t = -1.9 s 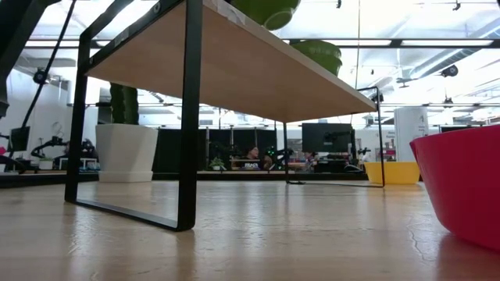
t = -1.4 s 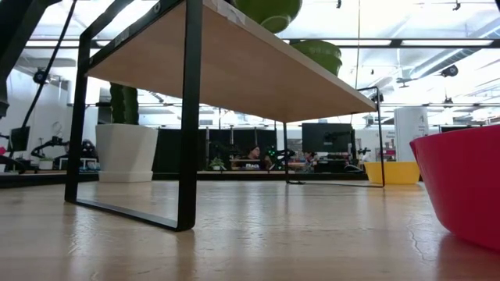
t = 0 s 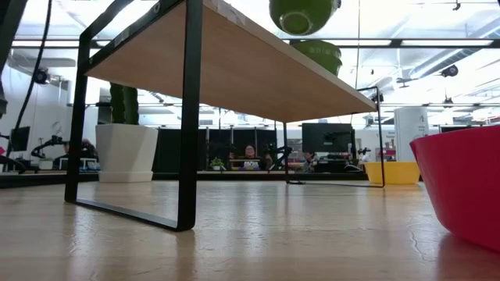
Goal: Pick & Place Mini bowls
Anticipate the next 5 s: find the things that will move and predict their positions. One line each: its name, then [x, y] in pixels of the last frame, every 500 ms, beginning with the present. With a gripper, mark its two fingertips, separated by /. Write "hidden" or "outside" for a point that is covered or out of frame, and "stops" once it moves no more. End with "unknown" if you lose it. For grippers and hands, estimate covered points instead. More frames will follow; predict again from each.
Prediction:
green mini bowl: [303, 9] [311, 28] [309, 44] [308, 49] [310, 59] stops
left gripper: outside [305, 21]/[309, 18] [301, 40]/[305, 37] [296, 37]/[308, 32] [296, 21]/[302, 20] outside outside outside outside outside outside
right gripper: outside outside outside outside outside outside outside [362, 37]/[367, 38] [389, 85]/[395, 85] [408, 123]/[415, 123] [412, 145]/[425, 145]

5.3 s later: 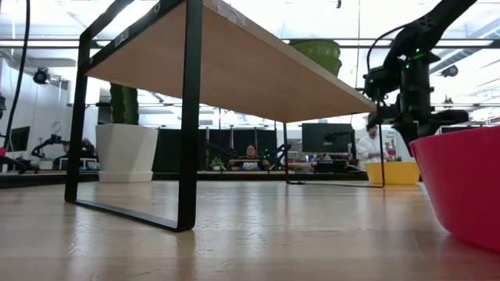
yellow mini bowl: [392, 173] [392, 173] [390, 172] [385, 159] [374, 104] [367, 70] hidden hidden [248, 4] [256, 17] [252, 23]
right gripper: [411, 158]/[430, 158] [412, 161]/[432, 161] [411, 167]/[426, 167] [408, 153]/[414, 154] [397, 98]/[402, 100] [390, 66]/[395, 67] outside outside [270, 0]/[276, 0] [276, 9]/[283, 11] [272, 16]/[281, 18]

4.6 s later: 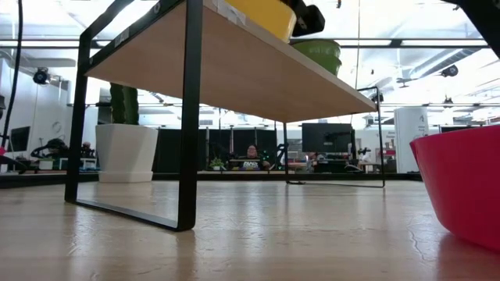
yellow mini bowl: [259, 20] [250, 24] [244, 27] stops
pink mini bowl: [486, 187] [486, 187] [486, 187] [486, 187] [486, 187] [486, 187] [486, 187] [486, 187] [486, 187] [486, 187] [489, 137]
right gripper: [278, 12]/[284, 13] [270, 16]/[280, 19] [263, 18]/[276, 21] [259, 7]/[271, 12] outside outside outside outside outside [498, 144]/[498, 144] [498, 102]/[498, 102]

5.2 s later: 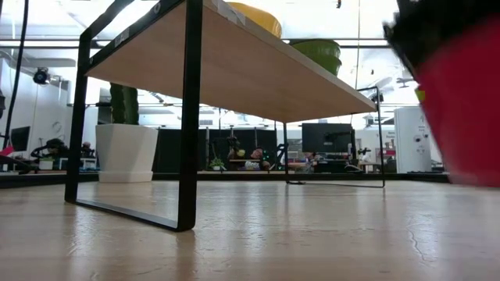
yellow mini bowl: [246, 29] [246, 29] [246, 29] [246, 29] [249, 29] [256, 28] stops
pink mini bowl: [491, 108] hidden hidden [258, 0] [253, 3] [256, 10] [254, 13] stops
right gripper: [498, 70]/[498, 70] outside outside outside [272, 1]/[278, 1] [276, 2]/[282, 4] [273, 5]/[286, 8] outside outside outside outside

